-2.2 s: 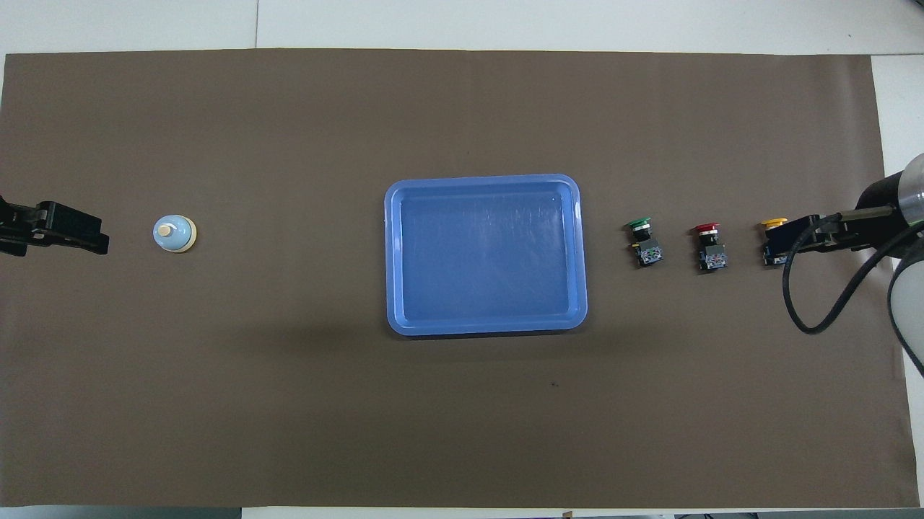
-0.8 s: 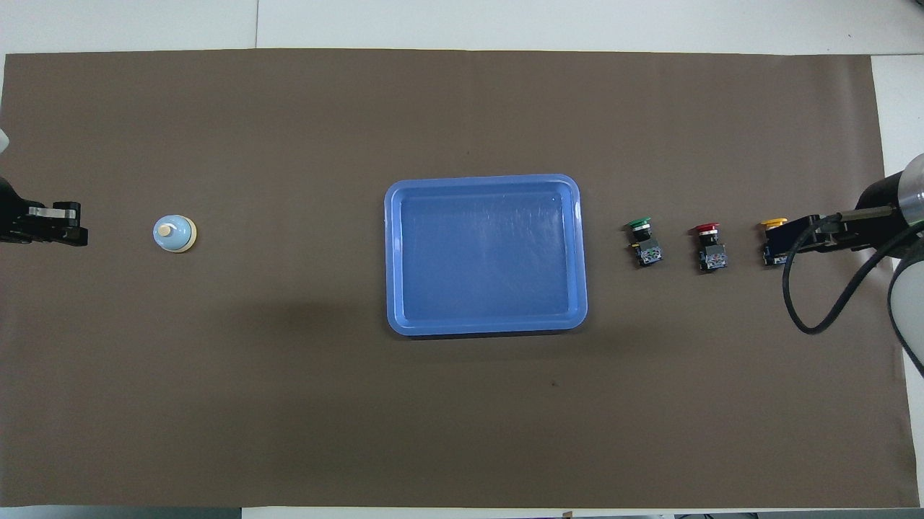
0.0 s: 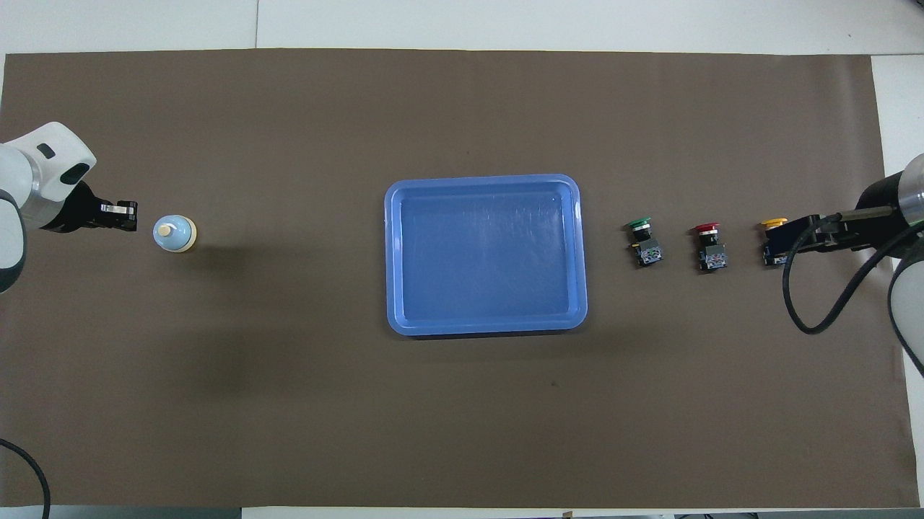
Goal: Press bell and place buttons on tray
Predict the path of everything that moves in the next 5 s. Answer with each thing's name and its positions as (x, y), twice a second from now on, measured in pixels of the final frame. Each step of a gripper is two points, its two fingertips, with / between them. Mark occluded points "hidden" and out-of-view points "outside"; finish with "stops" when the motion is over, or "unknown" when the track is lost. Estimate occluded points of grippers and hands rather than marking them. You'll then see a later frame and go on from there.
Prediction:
robot's left gripper: (126, 224)/(125, 224) (148, 232)/(147, 232) (159, 234)/(158, 234) (138, 237)/(138, 237) (109, 246)/(65, 246) (115, 271)/(42, 272) (112, 268)/(39, 270) (113, 251)/(39, 253) stops
robot's right gripper: (851, 241)/(775, 248) (851, 241)/(775, 248) (851, 241)/(775, 248) (851, 241)/(775, 248) (851, 241)/(775, 248) (851, 241)/(775, 248) (851, 241)/(775, 248) (851, 241)/(775, 248) (865, 240)/(790, 248) (885, 231)/(815, 234) (843, 218)/(784, 218)

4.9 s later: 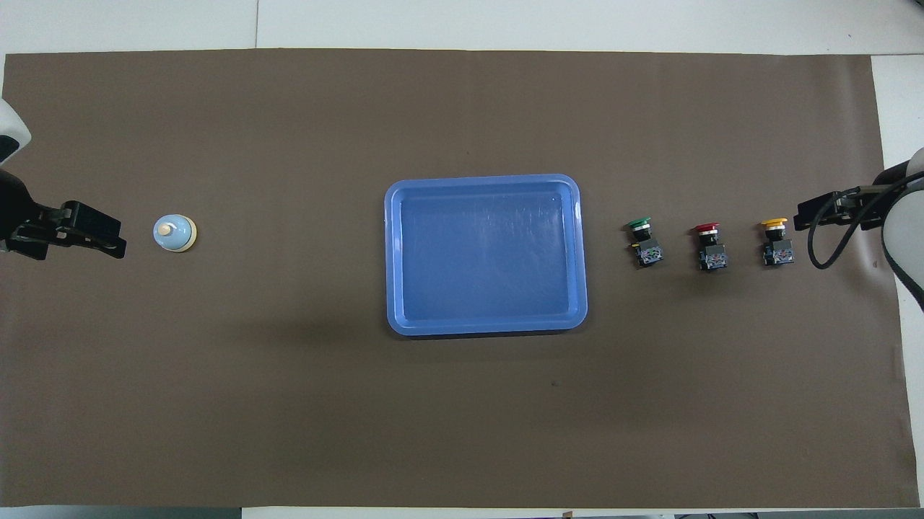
yellow push button: (777, 242) (777, 242) (777, 242) (782, 237) (762, 212) (655, 218) (559, 243) (549, 256) stops
robot's right gripper: (849, 218)/(789, 218) (827, 233)/(772, 232) (808, 242)/(757, 240) (793, 250)/(766, 249) (785, 221)/(762, 222) (631, 230)/(606, 227) (571, 256)/(549, 252) (562, 267)/(536, 262) (635, 247)/(582, 239) (747, 230)/(694, 228) (735, 241)/(685, 240)

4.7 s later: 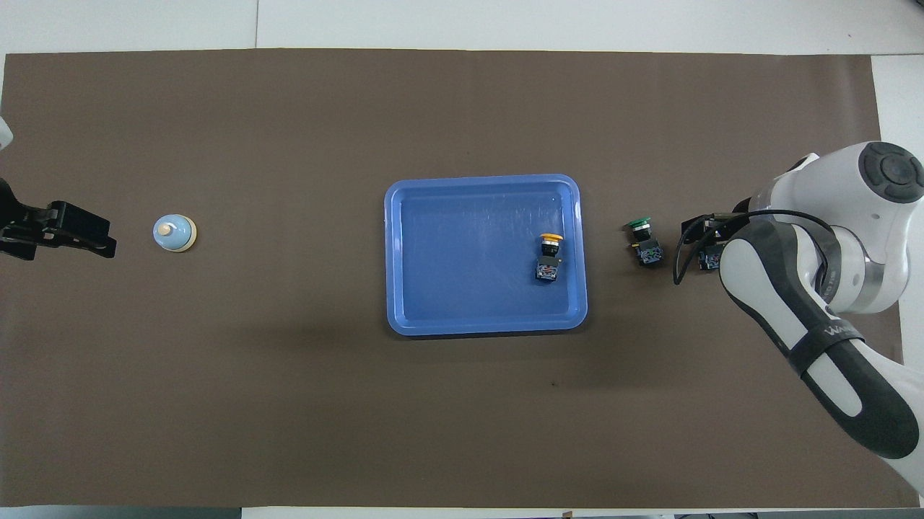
red push button: (710, 248) (710, 248) (709, 244) (626, 240) (542, 249) (509, 260) stops
green push button: (645, 242) (645, 242) (645, 242) hidden hidden (645, 242) hidden (645, 242) (645, 242) (645, 232) (584, 231)
robot's right gripper: (738, 239)/(687, 237) (734, 245)/(688, 244) (718, 243)/(697, 243) (652, 231)/(629, 231) (536, 262)/(514, 260) (531, 260)/(503, 256) (602, 241)/(548, 234) (677, 240)/(626, 239) (666, 253)/(622, 255) (655, 252)/(633, 252) (576, 247)/(552, 246)

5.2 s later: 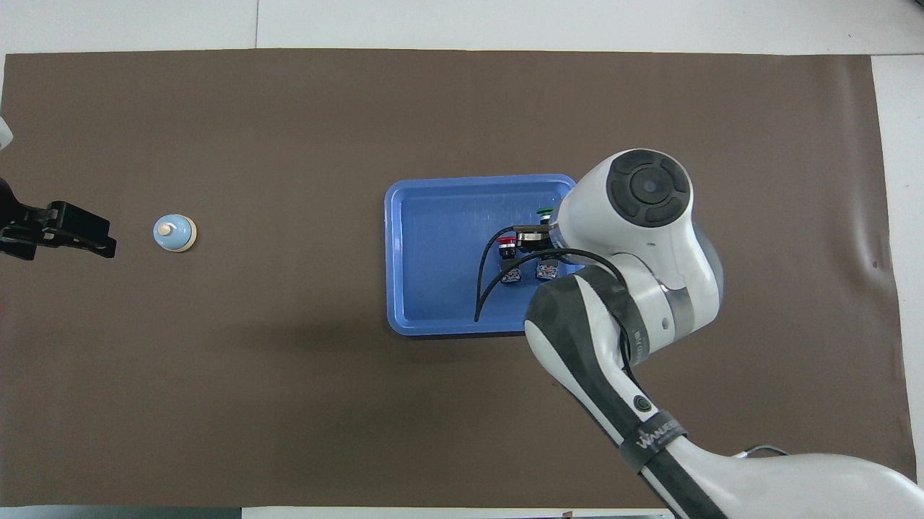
green push button: (549, 234) hidden hidden hidden (466, 251) stops
robot's right gripper: (537, 256)/(512, 254) (491, 263)/(468, 261) (481, 263)/(458, 261) (490, 264)/(451, 260) (525, 242)/(470, 234) (674, 214)/(612, 213) (800, 242)/(727, 238) (846, 265)/(769, 262) (886, 259)/(806, 253) (894, 257)/(815, 252) (893, 254)/(815, 256)

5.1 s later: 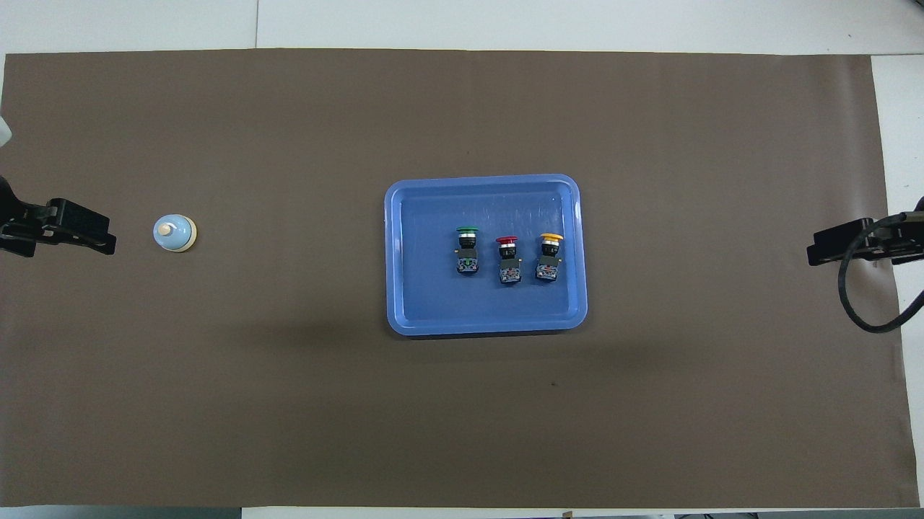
robot's left gripper: (102, 247)/(25, 250) (101, 241)/(24, 245) (93, 247)/(19, 255) (97, 244)/(77, 249) (141, 227)/(140, 227) (161, 227)/(161, 227) (162, 229)/(149, 231) (133, 244)/(66, 248) (114, 261)/(38, 263) stops

